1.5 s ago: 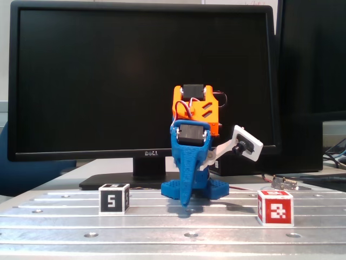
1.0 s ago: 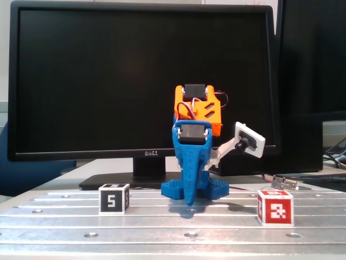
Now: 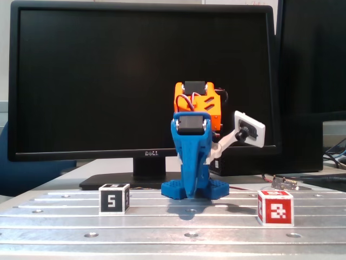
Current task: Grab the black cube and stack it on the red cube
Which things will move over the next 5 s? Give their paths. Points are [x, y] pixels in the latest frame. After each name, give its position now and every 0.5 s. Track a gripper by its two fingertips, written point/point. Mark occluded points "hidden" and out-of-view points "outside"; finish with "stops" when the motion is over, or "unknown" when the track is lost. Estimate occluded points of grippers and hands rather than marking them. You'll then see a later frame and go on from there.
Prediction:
blue robot gripper: [190, 198]/[190, 196] [165, 178]/[166, 177] [141, 159]/[142, 158] [127, 165]/[129, 163] [114, 171]/[116, 169] [114, 173]/[116, 172] [116, 176]/[119, 174] [112, 182]/[119, 175] [112, 184]/[120, 177] [113, 191]/[122, 184] [114, 202]/[122, 194]

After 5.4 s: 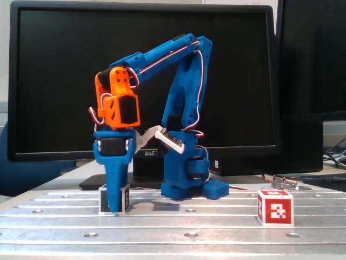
black cube with white markings: [114, 199] [114, 199] [114, 199] [114, 199] [114, 199] [115, 198] [111, 188] [130, 167] [187, 157] [243, 146] [267, 151]
blue robot gripper: [114, 212]/[122, 203] [106, 210]/[116, 202] [106, 210]/[116, 202] [110, 208]/[118, 201] [112, 207]/[119, 201] [112, 207]/[119, 201] [108, 197]/[115, 191] [129, 174]/[132, 171] [187, 163]/[187, 160] [245, 152]/[242, 149] [271, 157]/[264, 154]

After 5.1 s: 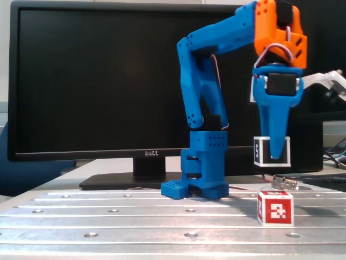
black cube with white markings: [272, 152] [278, 165] [271, 171] [274, 172] [273, 178] stops
blue robot gripper: [276, 158]/[269, 155] [283, 172]/[275, 167] [275, 178]/[268, 173] [277, 179]/[270, 174] [277, 186]/[269, 180] [276, 186]/[269, 181] [277, 187]/[269, 181] [282, 189]/[270, 183] [264, 177]/[254, 172] [241, 161]/[235, 158] [217, 146]/[215, 145]

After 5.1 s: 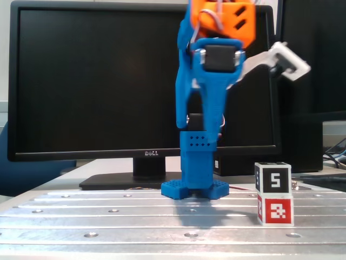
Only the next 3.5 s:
blue robot gripper: [212, 142]/[211, 142] [196, 164]/[196, 163] [193, 168]/[193, 169] [190, 171]/[191, 176] [185, 182]/[187, 186] [184, 190]/[186, 191] [182, 199]/[185, 196] [181, 206]/[184, 200]

